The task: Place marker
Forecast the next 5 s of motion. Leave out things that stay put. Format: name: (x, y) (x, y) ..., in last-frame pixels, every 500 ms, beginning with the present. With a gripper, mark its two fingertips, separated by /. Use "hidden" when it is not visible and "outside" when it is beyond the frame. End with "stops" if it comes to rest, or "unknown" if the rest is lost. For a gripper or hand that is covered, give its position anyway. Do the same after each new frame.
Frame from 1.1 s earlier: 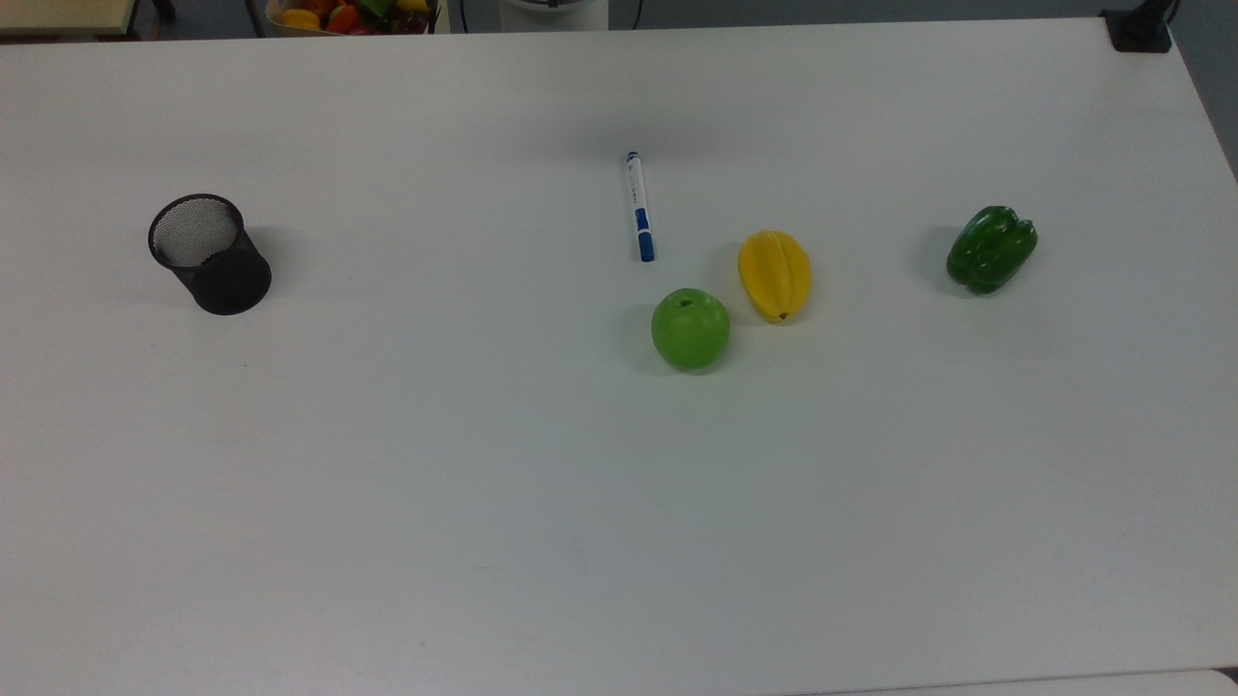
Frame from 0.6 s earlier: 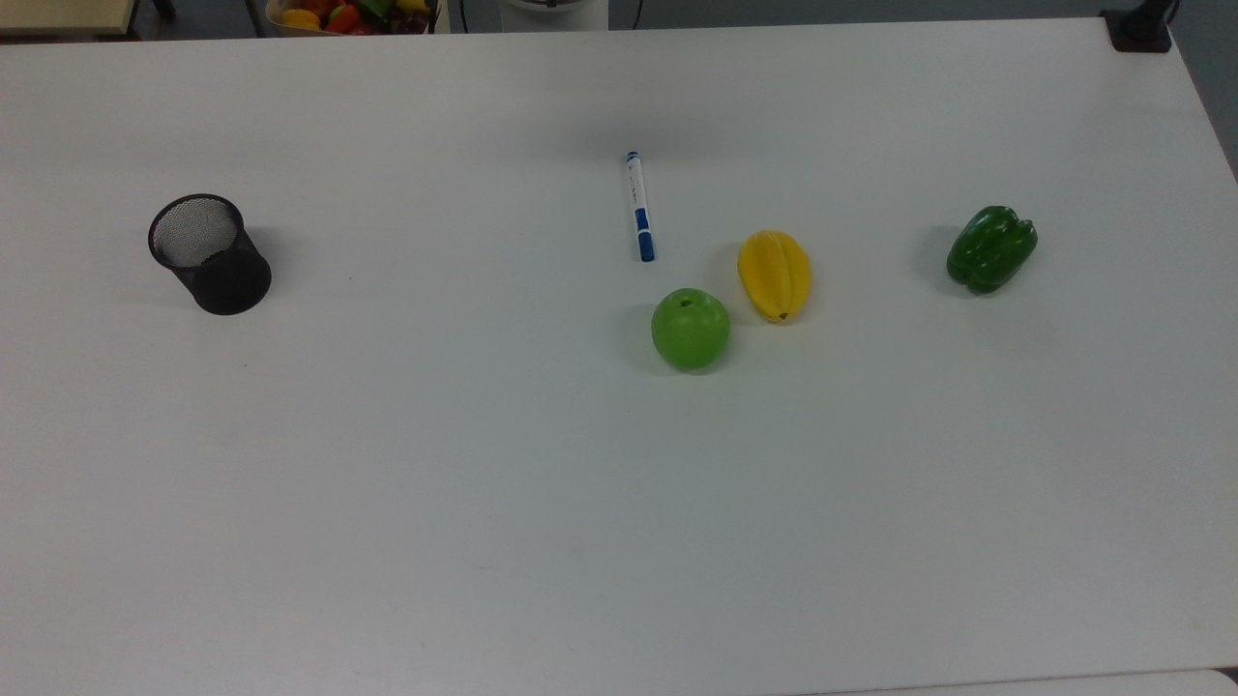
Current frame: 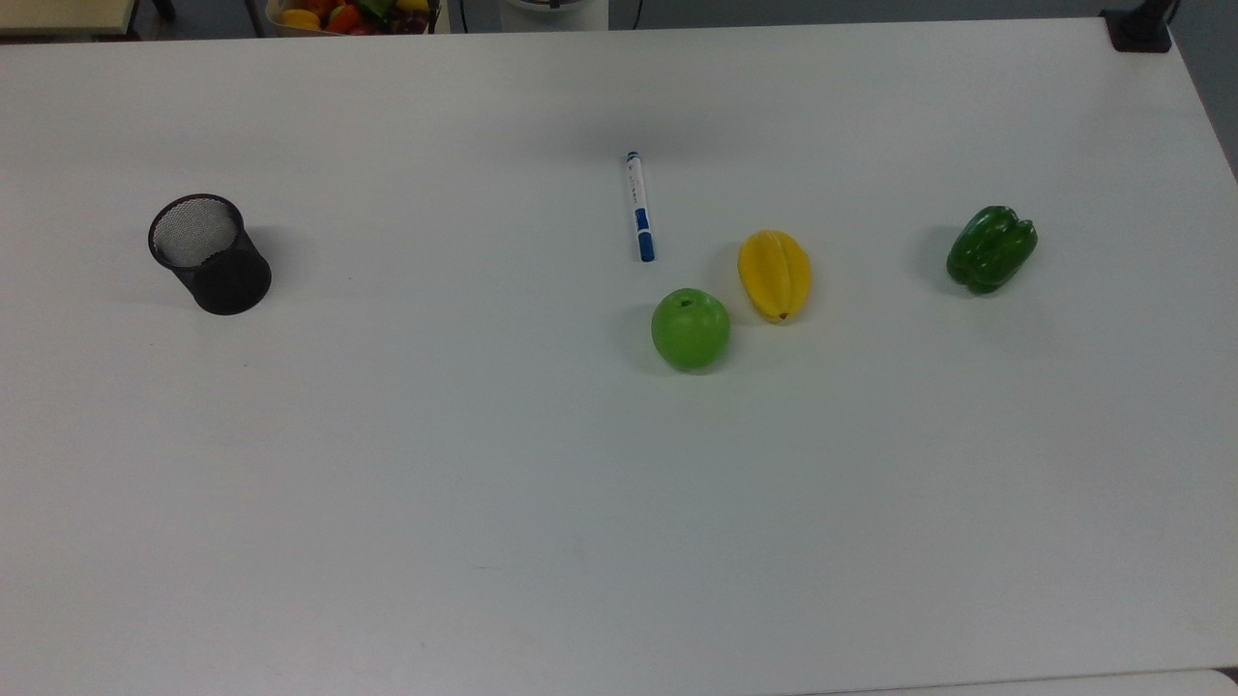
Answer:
blue and white marker: (640, 207) (640, 207) (640, 207) (640, 207) (640, 207) (640, 207) (643, 206) (645, 205) (624, 189) (571, 151) (464, 130)
black two-finger gripper: outside (479, 39)/(594, 22) (550, 87)/(653, 70) (580, 164)/(674, 156) (602, 208)/(681, 202) (616, 217)/(675, 213) (627, 217)/(663, 214) (635, 218)/(655, 217) (614, 203)/(634, 201) (559, 165)/(581, 165) (450, 145)/(475, 146)

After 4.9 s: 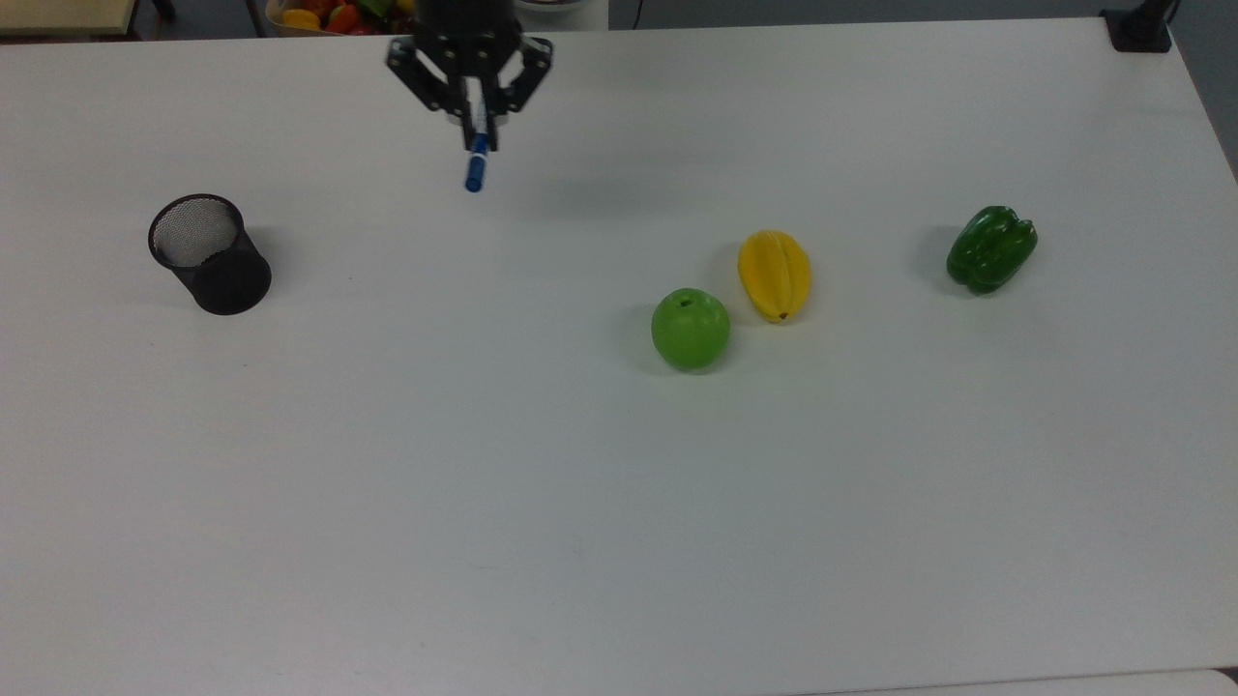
blue and white marker: (482, 133) (349, 115) (216, 156) (152, 201) (159, 219) (175, 236) (193, 251) stops
black two-finger gripper: (468, 149)/(493, 149) (330, 124)/(357, 128) (202, 159)/(229, 168) (143, 203)/(165, 213) (149, 222)/(170, 230) (155, 235)/(185, 244) (132, 217)/(207, 245) (116, 163)/(213, 194) (128, 106)/(224, 131) outside outside

